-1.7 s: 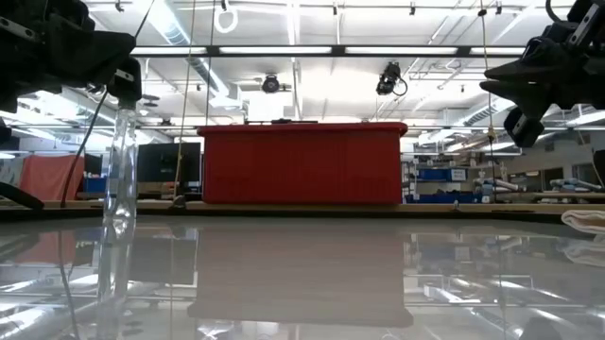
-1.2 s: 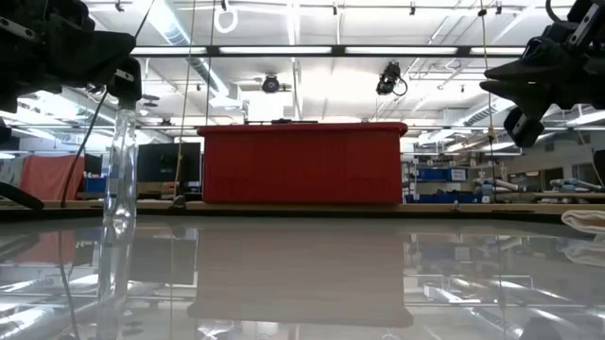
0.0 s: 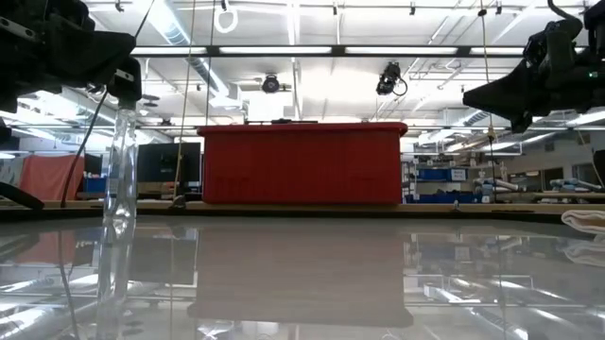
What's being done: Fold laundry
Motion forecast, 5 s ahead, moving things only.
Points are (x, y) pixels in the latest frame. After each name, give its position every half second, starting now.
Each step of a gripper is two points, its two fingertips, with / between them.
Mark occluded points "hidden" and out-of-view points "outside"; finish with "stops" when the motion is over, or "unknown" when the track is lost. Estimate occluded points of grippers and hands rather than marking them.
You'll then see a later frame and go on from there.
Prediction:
red plastic bin: (302, 163) (302, 163) (302, 163) (302, 163) (302, 163) (302, 163) (302, 163) (305, 162) (308, 159) (312, 156) (313, 155)
robot's left gripper: (134, 44)/(130, 43) (166, 46)/(165, 44) (179, 56)/(178, 53) (234, 3)/(234, 0) (264, 32)/(265, 31) (260, 91)/(261, 91) (249, 115)/(251, 117) (252, 128)/(254, 137) (253, 139)/(253, 144) (267, 119)/(269, 122) (275, 92)/(280, 93)
robot's right gripper: (463, 98)/(462, 102) (463, 87)/(463, 95) (439, 54)/(439, 63) (368, 21)/(371, 28) (354, 69)/(362, 75) (359, 96)/(365, 95) (365, 101)/(369, 99) (368, 133)/(370, 127) (379, 132)/(379, 130) (397, 122)/(399, 122) (393, 85)/(400, 93)

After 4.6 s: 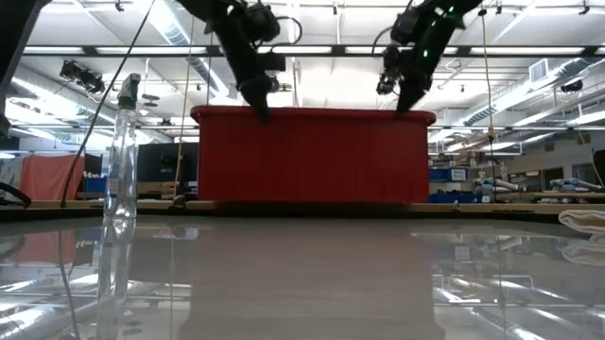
dark grey cargo shorts: hidden hidden hidden (293, 144) (293, 110) (282, 70) (279, 64) (306, 99) (332, 133) (359, 168) (364, 165)
robot's left gripper: (266, 115)/(268, 117) (283, 90)/(289, 90) (294, 132)/(296, 132) (290, 122)/(290, 122) (290, 35)/(290, 35) outside outside outside outside (277, 34)/(278, 16) (265, 86)/(270, 65)
robot's right gripper: (395, 111)/(398, 113) (389, 82)/(397, 90) (384, 78)/(392, 87) (380, 76)/(388, 84) (376, 72)/(383, 78) (365, 61)/(371, 68) (348, 40)/(352, 49) outside outside/(302, 13) (408, 98)/(409, 98) (395, 74)/(396, 76)

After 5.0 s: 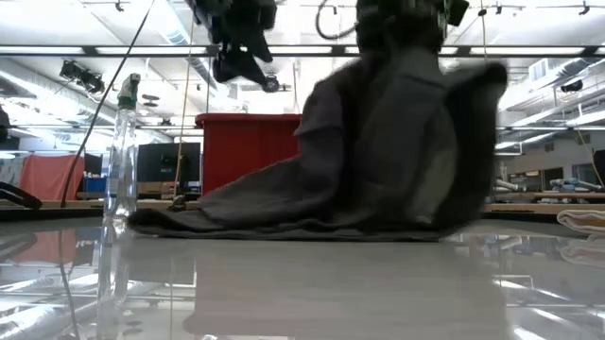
dark grey cargo shorts: (364, 165) (373, 170) (364, 185) (364, 195) (364, 195) (364, 195) (363, 196) (361, 197) (357, 198) (332, 199) (306, 199)
robot's left gripper: (266, 84)/(270, 64) (239, 137)/(249, 126) (222, 148)/(235, 137) (238, 151)/(248, 143) (249, 142)/(255, 139) (257, 117)/(260, 110) (188, 98)/(176, 88) (185, 184)/(154, 180) (200, 246)/(179, 250) (129, 199)/(127, 199) (79, 212)/(72, 212)
robot's right gripper: (396, 85)/(397, 87) (410, 68)/(414, 95) (437, 66)/(441, 95) (408, 126)/(417, 127) (369, 126)/(379, 128) (361, 103)/(368, 114) (424, 88)/(421, 102) (503, 161)/(482, 168) (501, 221)/(489, 223) (403, 124)/(403, 130) (497, 166)/(472, 183)

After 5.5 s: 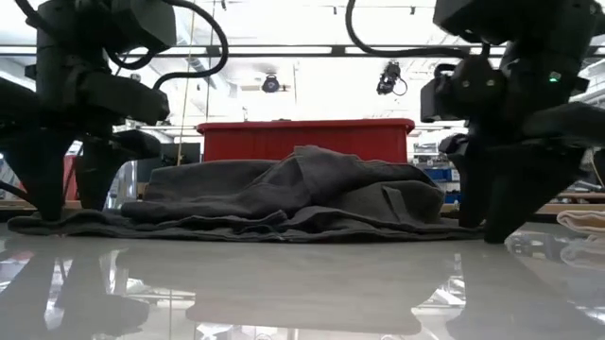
dark grey cargo shorts: (282, 199) (297, 200) (234, 127) (228, 104) (275, 128) (320, 144) (363, 143) (355, 146) (331, 146) (320, 146) (375, 143)
robot's left gripper: (91, 221)/(49, 222) (87, 244)/(75, 245) outside outside outside outside outside outside (175, 31)/(173, 29) (194, 27)/(191, 25) outside
robot's right gripper: (485, 258)/(464, 245) (501, 246)/(500, 246) outside outside outside outside outside/(368, 5) (371, 64)/(360, 87) (313, 147)/(301, 159) (285, 152)/(281, 157) (345, 30)/(343, 31)

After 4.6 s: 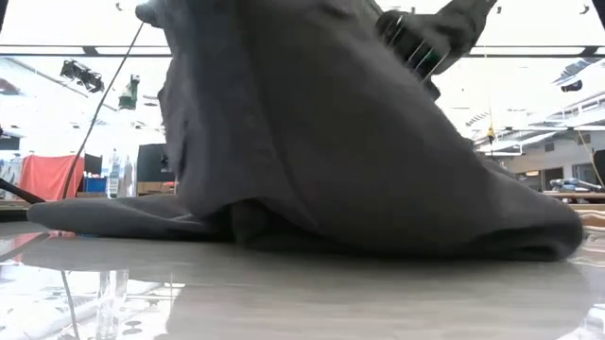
dark grey cargo shorts: (321, 146) (368, 144) (343, 146) (337, 147) (329, 149) (321, 150) (329, 139) (359, 123) (386, 127) (373, 124) (339, 110)
robot's left gripper: (200, 25)/(198, 22) outside outside outside outside (317, 14)/(312, 14) (223, 11)/(227, 1) (234, 7)/outside outside outside outside
robot's right gripper: (312, 139)/(310, 142) (337, 9)/(335, 10) (328, 9)/(323, 10) (327, 10)/(304, 14) (325, 16)/(295, 19) (308, 45)/(306, 46) (346, 53)/(346, 54) outside outside outside outside

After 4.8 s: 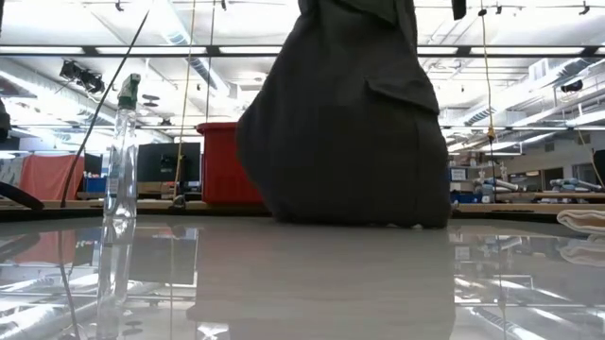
dark grey cargo shorts: (348, 118) (326, 98) (314, 119) (351, 144) (332, 154) (314, 164) (302, 170) (302, 170) (302, 170) (310, 169) (321, 167)
robot's left gripper: outside outside (225, 42)/(226, 29) (162, 51)/(146, 29) (142, 45)/(124, 24) (183, 79)/(179, 68) (222, 151)/(229, 142) (223, 160)/(233, 151) (211, 176)/(219, 170) (213, 169)/(219, 157) (199, 212)/(205, 201)
robot's right gripper: outside outside (386, 9)/(386, 13) (599, 24)/(577, 75) outside (378, 158)/(390, 178) (364, 181)/(373, 194) (377, 177)/(383, 192) (373, 197)/(382, 202) (396, 194)/(402, 201) (417, 218)/(422, 220)

